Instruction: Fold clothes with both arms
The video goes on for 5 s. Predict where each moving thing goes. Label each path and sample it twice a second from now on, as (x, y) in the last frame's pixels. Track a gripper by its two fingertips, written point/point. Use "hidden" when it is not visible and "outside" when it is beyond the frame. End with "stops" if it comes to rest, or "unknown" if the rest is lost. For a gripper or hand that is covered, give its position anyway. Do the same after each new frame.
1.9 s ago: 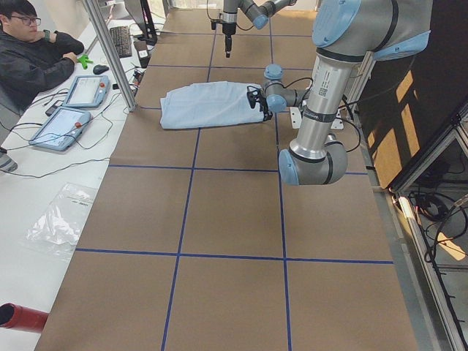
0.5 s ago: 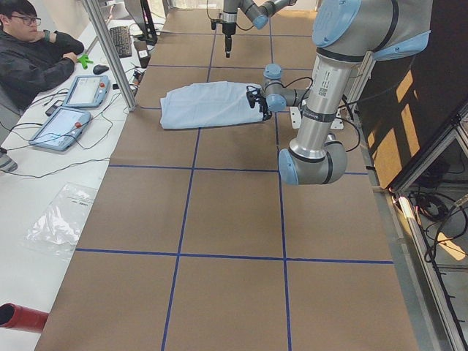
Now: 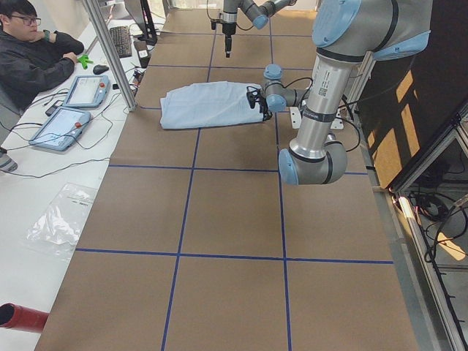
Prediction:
robot's left gripper: (264, 121)/(261, 113) (264, 118)/(262, 114) (262, 114)/(262, 114) stops
robot's right gripper: (228, 58)/(227, 53) (228, 58)/(227, 53) (229, 59)/(229, 54) (239, 74)/(244, 69) (253, 89)/(260, 83) (257, 94)/(264, 87) (257, 95)/(264, 88) (257, 97)/(264, 89) (258, 98)/(264, 91) (260, 96)/(262, 94) (261, 93)/(261, 93)

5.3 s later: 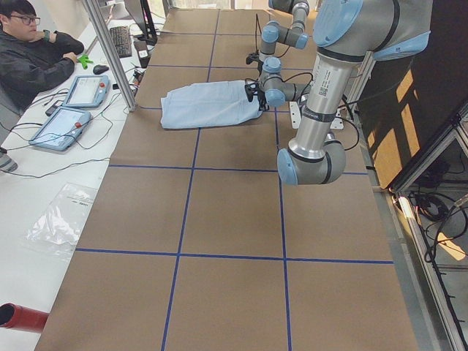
light blue garment: (211, 105) (220, 104) (228, 103) (237, 102) (232, 105) (228, 107) (225, 107) (222, 106) stops
robot's left gripper: (261, 110)/(261, 110) (268, 100)/(268, 100) (277, 91)/(277, 91) (281, 86)/(281, 85) (260, 92)/(260, 92) (239, 97)/(239, 97) (219, 102)/(218, 102) (205, 105)/(205, 105) (197, 110)/(197, 110) (196, 110)/(196, 107) (194, 119)/(191, 103)
robot's right gripper: (261, 91)/(261, 91) (266, 85)/(266, 85) (278, 76)/(278, 76) (276, 70)/(276, 70) (252, 72)/(252, 72) (234, 79)/(234, 79) (218, 84)/(218, 84) (212, 86)/(212, 86) (204, 91)/(204, 91) (200, 91)/(202, 89) (196, 89)/(204, 84)

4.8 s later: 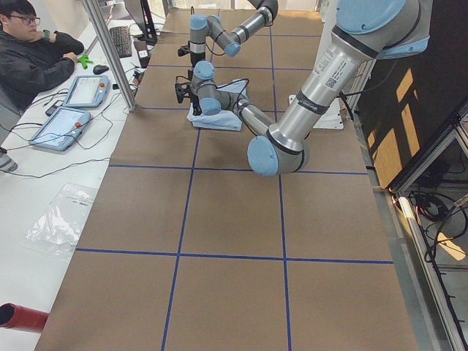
robot's left gripper: (195, 114)/(193, 104) (192, 126)/(191, 110) (185, 159)/(189, 141) (172, 212)/(184, 192) (183, 251)/(192, 227) (189, 261)/(197, 236) (202, 255)/(207, 230) (214, 252)/(218, 227) stops
robot's right gripper: (195, 88)/(202, 84) (199, 91)/(205, 85) (200, 74)/(201, 66) (210, 40)/(209, 31) (222, 18)/(222, 12) (224, 14)/(225, 8) (225, 15)/(226, 9) (228, 13)/(229, 7) (231, 11)/(233, 5) (231, 10)/(233, 5) (231, 6)/(233, 0)

